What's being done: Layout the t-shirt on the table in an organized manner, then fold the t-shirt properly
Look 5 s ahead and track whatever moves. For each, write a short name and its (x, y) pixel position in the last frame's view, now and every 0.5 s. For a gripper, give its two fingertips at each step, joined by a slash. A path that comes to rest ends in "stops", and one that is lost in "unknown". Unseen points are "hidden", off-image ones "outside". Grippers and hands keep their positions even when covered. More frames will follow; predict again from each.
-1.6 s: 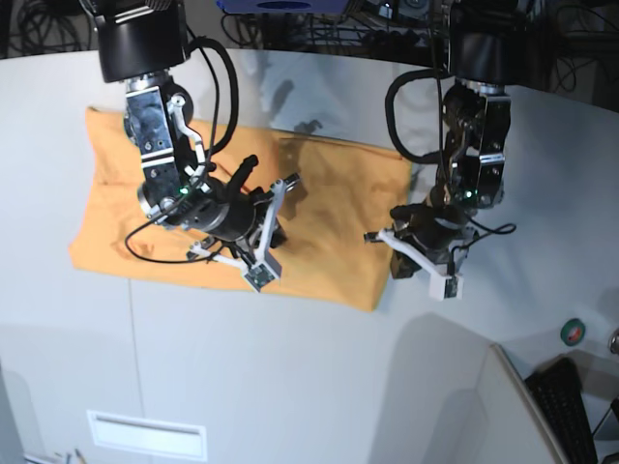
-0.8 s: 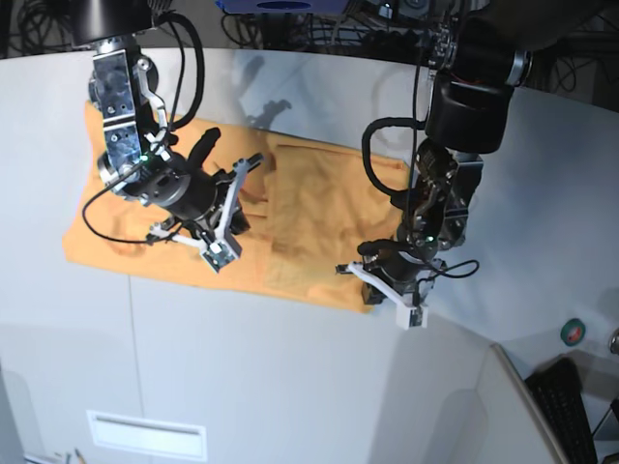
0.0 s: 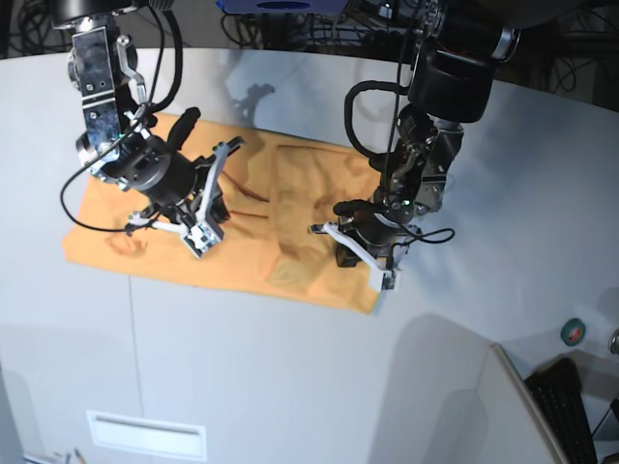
orange t-shirt: (237, 211) (240, 210) (244, 209) (311, 200) (311, 200) (311, 200) (310, 202) (310, 204) (307, 204) (302, 205) (290, 210)
robot's left gripper: (341, 264)/(341, 264) (349, 255)/(349, 255) (382, 212)/(382, 212) (426, 232)/(426, 232) (368, 250)/(368, 250) (411, 235)/(411, 235) (420, 255)/(420, 255) (514, 241)/(514, 241) (515, 234)/(515, 234) (474, 238)/(474, 238) (453, 239)/(452, 239)
robot's right gripper: (227, 225)/(226, 225) (226, 213)/(225, 213) (164, 233)/(163, 233) (188, 222)/(187, 222) (177, 218)/(176, 219) (176, 210)/(175, 210) (149, 226)/(127, 215) (185, 204)/(164, 194) (190, 202)/(169, 191) (210, 198)/(189, 189) (198, 199)/(187, 194)

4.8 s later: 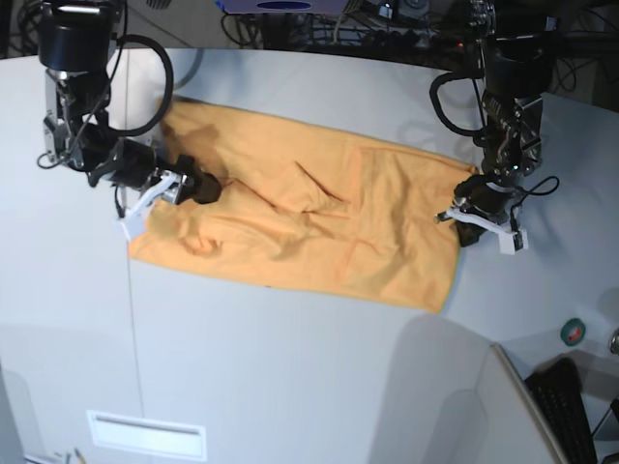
orange t-shirt: (300, 206) (276, 216) (252, 225) (228, 235) (250, 240) (254, 243) stops
robot's left gripper: (461, 238)/(461, 238) (446, 239)/(445, 239) (369, 245)/(369, 245) (333, 247)/(333, 247) (333, 246)/(333, 246) (333, 246)/(333, 246) (333, 246)/(333, 246) (333, 245)/(333, 245) (329, 246)/(328, 246) (329, 244)/(329, 244) (427, 228)/(427, 228)
robot's right gripper: (209, 201)/(188, 192) (173, 202)/(173, 201) (105, 217)/(104, 216) (146, 252)/(144, 252) (229, 272)/(227, 272) (250, 279)/(248, 279) (258, 276)/(256, 276) (275, 273)/(274, 273) (272, 275)/(270, 275) (278, 275)/(276, 275) (295, 267)/(265, 269)

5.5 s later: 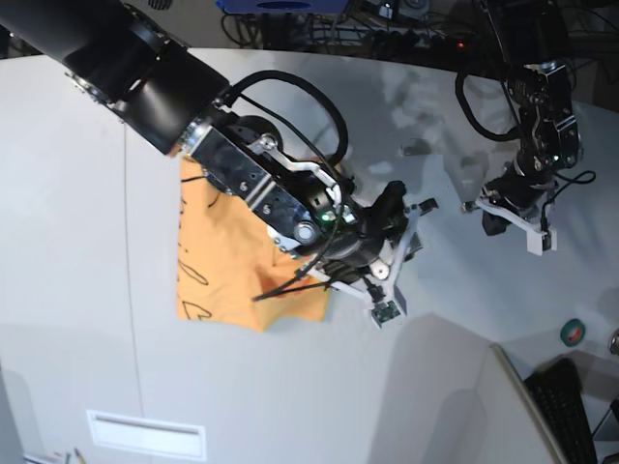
orange t-shirt: (259, 240) (259, 240) (260, 241) (262, 242) (262, 242) (262, 242) (262, 242) (262, 242) (275, 227) (309, 209) (276, 172)
robot's left gripper: (489, 229)/(489, 229) (506, 211)/(506, 211) (505, 205)/(505, 205) (502, 200)/(502, 200) (496, 203)/(496, 203) (440, 250)/(396, 249) (336, 248)/(288, 249) (340, 250)/(308, 256) (342, 230)/(339, 229) (336, 265)/(335, 261) (268, 234)/(268, 230)
robot's right gripper: (407, 261)/(377, 274) (212, 299)/(212, 299) (309, 324)/(309, 324) (292, 246)/(292, 246) (327, 174)/(327, 174) (275, 172)/(275, 172) (181, 163)/(181, 163) (167, 159)/(167, 159) (105, 165)/(105, 165) (76, 167)/(76, 167) (77, 162)/(77, 162)

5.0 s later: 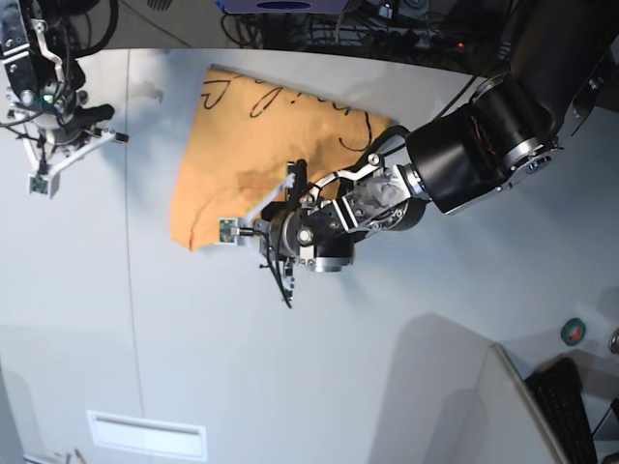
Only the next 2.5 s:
robot's left gripper: (268, 234)/(268, 230) (288, 240)/(288, 236) (282, 296)/(270, 239) (443, 187)/(443, 187) outside (386, 2)/(386, 2)
robot's right gripper: (77, 162)/(77, 162) (77, 169)/(77, 169) (79, 160)/(79, 160) (74, 71)/(74, 71) outside outside

